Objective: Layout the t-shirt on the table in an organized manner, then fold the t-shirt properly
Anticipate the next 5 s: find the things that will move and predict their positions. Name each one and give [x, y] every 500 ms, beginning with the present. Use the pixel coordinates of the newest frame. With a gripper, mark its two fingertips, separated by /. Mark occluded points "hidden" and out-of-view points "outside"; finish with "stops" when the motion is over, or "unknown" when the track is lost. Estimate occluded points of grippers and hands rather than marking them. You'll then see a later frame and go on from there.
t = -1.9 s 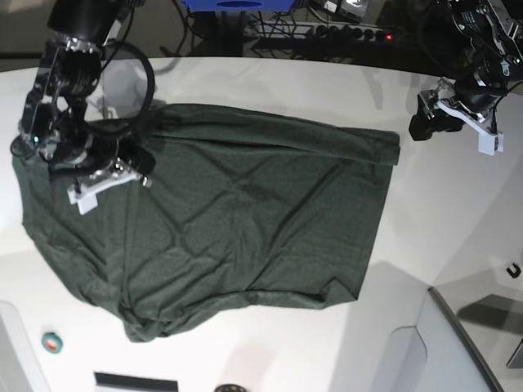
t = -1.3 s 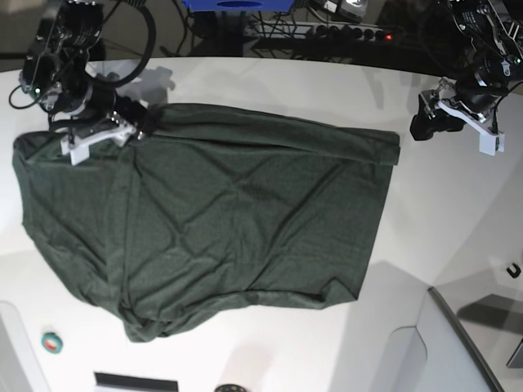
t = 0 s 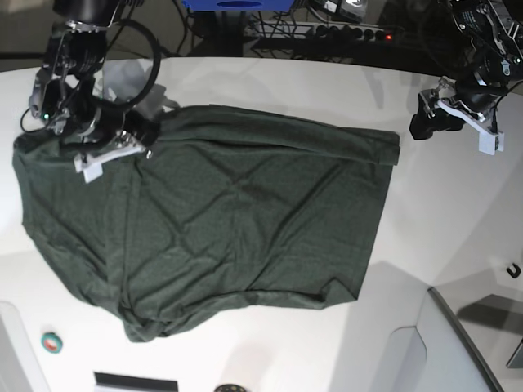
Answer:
robot's left gripper: [445, 129]/[417, 136] [445, 129]/[417, 136] [444, 129]/[416, 136] [436, 95]/[403, 92] [402, 143]/[372, 146] [395, 154]/[373, 158] [385, 148]/[365, 154] [408, 151]/[388, 158] [399, 156]/[379, 163] [398, 157]/[378, 164] [394, 166]/[386, 169]
robot's right gripper: [153, 145]/[153, 144] [151, 184]/[151, 183] [146, 197]/[144, 194] [108, 216]/[91, 202] [113, 203]/[96, 189] [113, 204]/[95, 190] [113, 205]/[95, 192] [118, 203]/[102, 189] stops

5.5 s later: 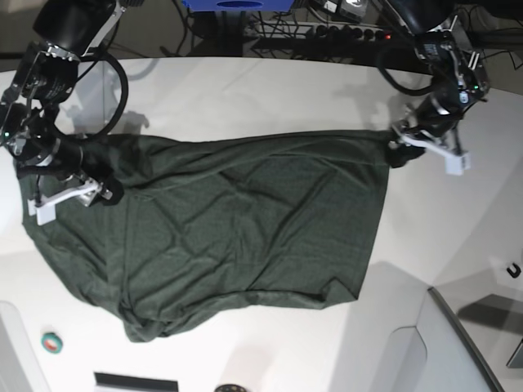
robot's left gripper: [404, 159]/[393, 165] [386, 157]/[377, 162] [425, 124]/[408, 133] [429, 129]/[410, 136] [429, 117]/[410, 123] [419, 109]/[400, 116] [398, 126]/[381, 136] [391, 126]/[385, 129] [391, 137]/[390, 137] [408, 153]/[407, 153] [410, 183]/[410, 183]
robot's right gripper: [118, 206]/[102, 192] [118, 206]/[102, 192] [45, 169]/[38, 149] [37, 156]/[36, 136] [41, 164]/[40, 147] [47, 152]/[47, 150] [51, 151]/[51, 150] [51, 151]/[51, 150] [51, 147]/[51, 146] [38, 168]/[37, 166] [30, 195]/[29, 193]

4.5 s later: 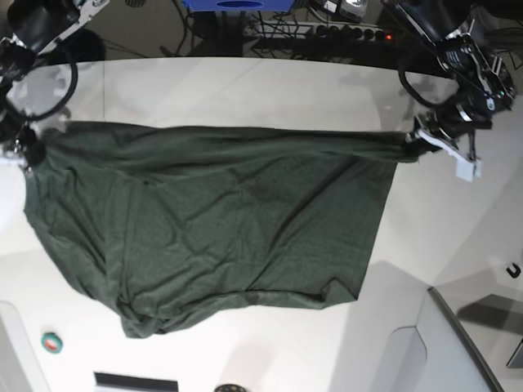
dark green t-shirt: [208, 216] [206, 221] [205, 224] [206, 225] [206, 225] [205, 225] [205, 225] [214, 210] [220, 198] [224, 191] [225, 186]
robot's left gripper: [408, 153]/[407, 153] [410, 183]/[410, 183] [398, 167]/[397, 168] [398, 216]/[398, 216] [390, 218]/[375, 235] [402, 153]/[384, 176] [370, 167]/[363, 175] [397, 171]/[397, 171] [402, 142]/[402, 142] [413, 143]/[413, 143] [408, 122]/[408, 123]
robot's right gripper: [38, 168]/[37, 166] [30, 195]/[29, 193] [42, 164]/[41, 163] [33, 179]/[32, 177] [35, 177]/[34, 175] [35, 177]/[35, 175] [35, 177]/[34, 175] [35, 172]/[34, 171] [51, 136]/[50, 134] [42, 139]/[41, 137] [44, 125]/[43, 123]

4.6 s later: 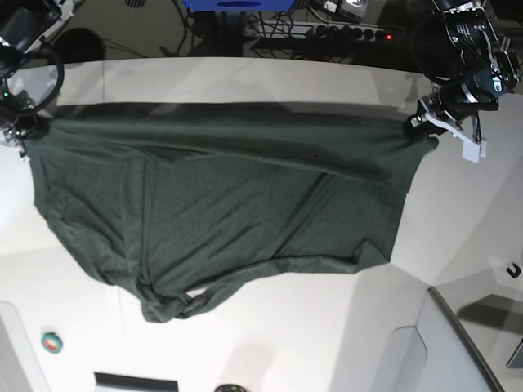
dark green t-shirt: [225, 190] [225, 184] [226, 178] [226, 176] [227, 172] stops
robot's left gripper: [410, 135]/[410, 135] [406, 118]/[406, 119] [406, 117]/[406, 117] [406, 112]/[406, 112] [405, 102]/[405, 102] [417, 96]/[399, 107] [454, 95]/[438, 109] [436, 168]/[416, 176] [391, 191]/[391, 191] [388, 168]/[388, 168] [396, 165]/[396, 165]
robot's right gripper: [42, 137]/[41, 135] [43, 125]/[43, 124] [44, 120]/[43, 118] [44, 120]/[43, 119] [49, 125]/[45, 110] [44, 119]/[40, 99] [15, 133]/[12, 112] [30, 229]/[17, 212] [71, 244]/[54, 236] [82, 242]/[64, 235] [126, 276]/[105, 275]

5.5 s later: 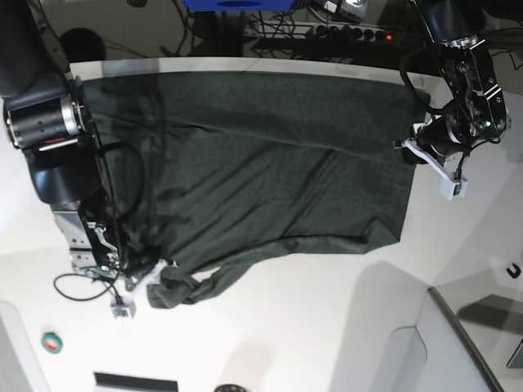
robot's left gripper: [406, 159]/[406, 159] [407, 159]/[407, 159] [410, 160]/[410, 160] [410, 161]/[410, 161] [410, 159]/[410, 159] [408, 154]/[408, 154] [408, 154]/[408, 154] [414, 169]/[414, 169] [425, 180]/[425, 180] [430, 181]/[430, 181] [426, 173]/[426, 173]
robot's right gripper: [157, 276]/[135, 275] [145, 272]/[144, 272] [183, 274]/[182, 274] [186, 270]/[160, 270] [172, 258]/[153, 258] [185, 251]/[158, 251] [171, 253]/[170, 253] [199, 256]/[198, 256] [234, 213]/[233, 214] [241, 235]/[202, 239] [76, 263]/[53, 254]

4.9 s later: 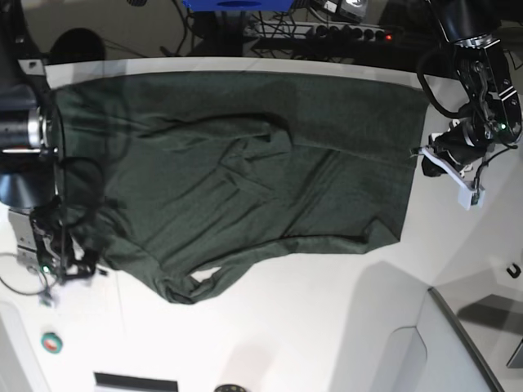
dark green t-shirt: [228, 169] [228, 169] [228, 169] [228, 169] [228, 169] [228, 169] [229, 169] [235, 166] stops
robot's right gripper: [87, 275]/[63, 265] [88, 253]/[64, 245] [98, 268]/[74, 260] [92, 252]/[85, 250] [93, 267]/[93, 266] [95, 250]/[77, 244] [93, 257]/[92, 257] [112, 233]/[111, 233] [128, 215]/[105, 211] [154, 276]/[133, 274] [156, 259]/[138, 257]

